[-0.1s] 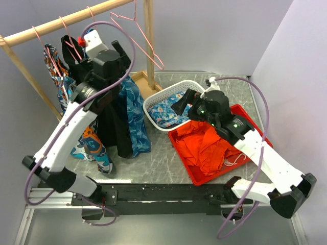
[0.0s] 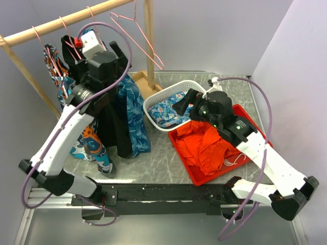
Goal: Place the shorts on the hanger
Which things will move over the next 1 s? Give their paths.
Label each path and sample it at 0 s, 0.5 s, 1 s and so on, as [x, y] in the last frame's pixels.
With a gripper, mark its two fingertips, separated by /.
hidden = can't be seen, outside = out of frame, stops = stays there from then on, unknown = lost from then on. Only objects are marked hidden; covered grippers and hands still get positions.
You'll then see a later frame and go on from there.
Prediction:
robot's left gripper: [102, 66]/[122, 56] [124, 78]/[146, 74] [149, 129]/[167, 132]
robot's right gripper: [173, 106]/[188, 110] [184, 109]/[199, 114] [198, 125]/[212, 132]

